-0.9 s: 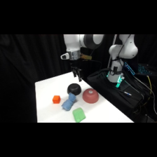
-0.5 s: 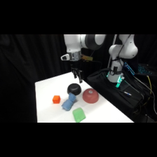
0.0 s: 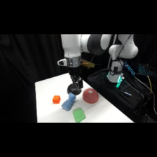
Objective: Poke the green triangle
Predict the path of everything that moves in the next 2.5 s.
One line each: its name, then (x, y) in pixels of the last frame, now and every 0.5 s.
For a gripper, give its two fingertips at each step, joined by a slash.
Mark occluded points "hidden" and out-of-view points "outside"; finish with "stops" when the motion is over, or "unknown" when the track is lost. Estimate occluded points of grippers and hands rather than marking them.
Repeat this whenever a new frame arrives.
black robot gripper: (75, 88)/(79, 91) (73, 99)/(75, 101) (77, 108)/(78, 109) (78, 113)/(78, 114) (78, 112)/(78, 113) (78, 106)/(79, 107)

